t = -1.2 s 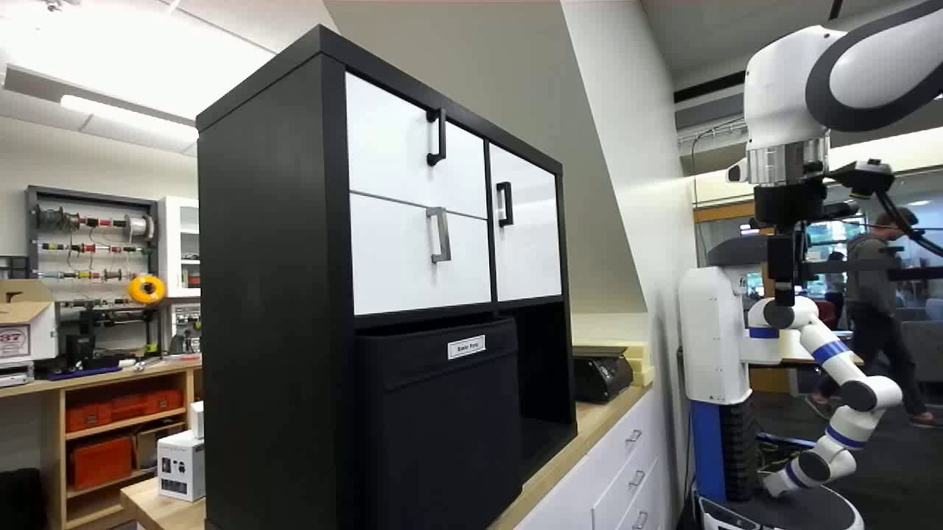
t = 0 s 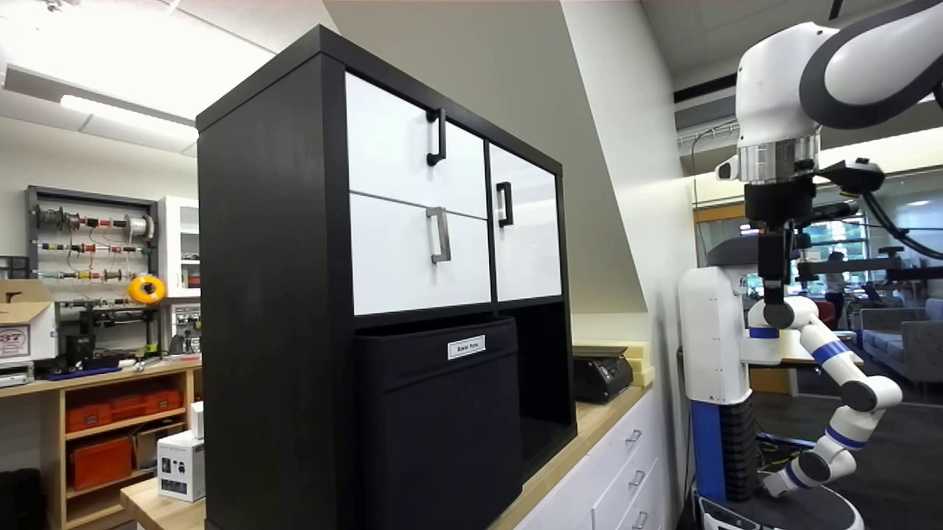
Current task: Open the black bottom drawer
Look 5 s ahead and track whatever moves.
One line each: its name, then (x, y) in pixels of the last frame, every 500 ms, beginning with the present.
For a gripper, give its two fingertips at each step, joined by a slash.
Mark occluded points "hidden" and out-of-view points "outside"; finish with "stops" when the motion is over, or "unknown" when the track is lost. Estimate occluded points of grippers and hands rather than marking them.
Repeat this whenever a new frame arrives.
gripper: (780, 283)/(774, 301) (736, 278)/(730, 295) (691, 287)/(687, 304) (657, 294)/(658, 311) (634, 298)/(637, 316) (633, 298)/(637, 317) (606, 298)/(610, 318) (567, 293)/(575, 313) (533, 295)/(547, 315) (504, 305)/(524, 329) (485, 309)/(509, 337)

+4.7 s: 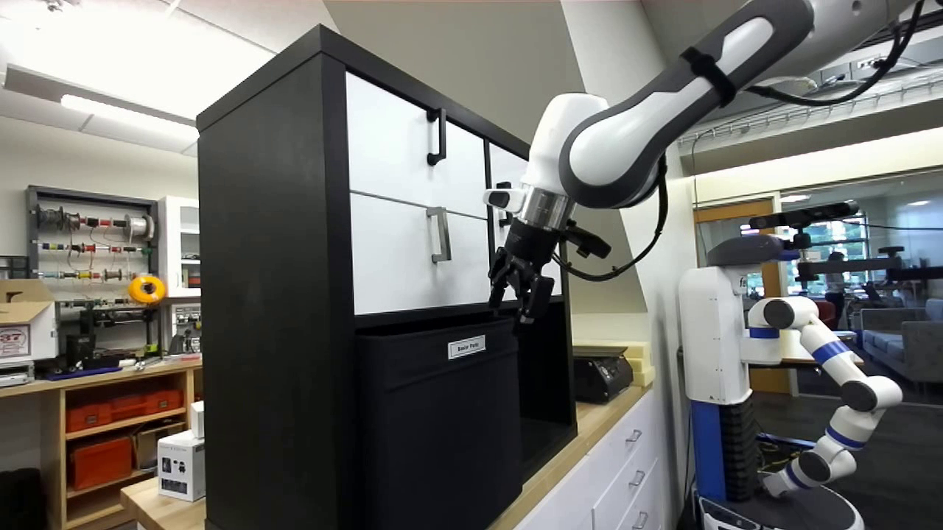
black fabric drawer: (427, 427) (427, 427) (427, 427) (427, 427) (428, 427) (433, 428) (449, 431) (466, 434) (476, 436) stops
gripper: (494, 308)/(517, 333) (479, 317)/(505, 346) (475, 340)/(501, 368) (474, 341)/(486, 355) (478, 347)/(482, 351) (485, 348)/(489, 353) (509, 350)/(514, 355) (549, 354)/(554, 359) (570, 359)/(576, 363) (572, 343)/(588, 356) (568, 286)/(598, 315)

